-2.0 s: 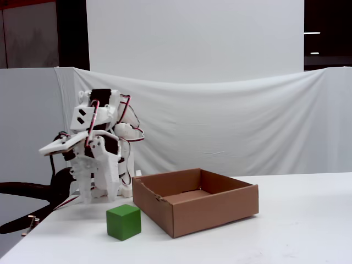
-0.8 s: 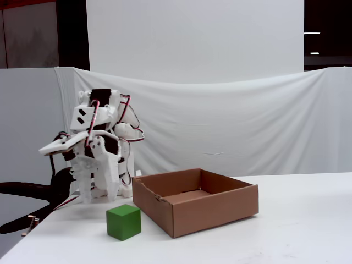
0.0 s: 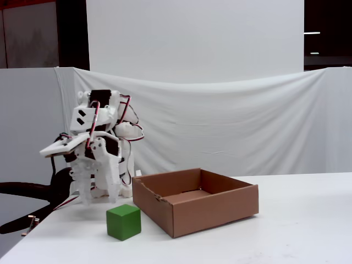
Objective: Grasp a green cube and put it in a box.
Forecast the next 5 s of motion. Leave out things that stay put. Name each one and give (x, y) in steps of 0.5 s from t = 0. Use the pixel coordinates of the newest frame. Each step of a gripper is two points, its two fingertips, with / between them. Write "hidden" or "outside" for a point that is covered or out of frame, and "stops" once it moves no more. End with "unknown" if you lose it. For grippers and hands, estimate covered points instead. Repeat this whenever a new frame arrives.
green cube: (124, 222) (124, 222) (124, 222) (124, 222) (124, 222) (123, 223) (123, 223) (122, 223) (119, 224) (117, 225) (130, 203)
gripper: (91, 209)/(79, 209) (88, 196)/(79, 195) (95, 206)/(87, 209) (93, 210)/(87, 214) (96, 213)/(92, 221) (97, 230)/(96, 239) (102, 237)/(103, 247) (108, 245)/(110, 254) (108, 245)/(109, 250) (108, 244)/(109, 247) (107, 226)/(107, 228)

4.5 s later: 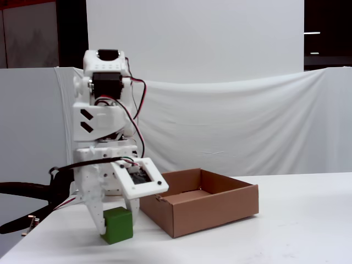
green cube: (117, 225) (130, 203) (144, 180) (163, 166) (175, 168) (179, 182) (179, 187) (180, 191) (179, 195) stops
gripper: (108, 244)/(109, 247) (107, 226)/(107, 228) (133, 182)/(135, 181) (160, 174)/(163, 173) (175, 176)/(179, 176) (180, 190)/(183, 191) (181, 198)/(185, 199) (181, 202)/(185, 203) (181, 204)/(186, 205) (180, 201)/(187, 201) (117, 170)/(112, 165)

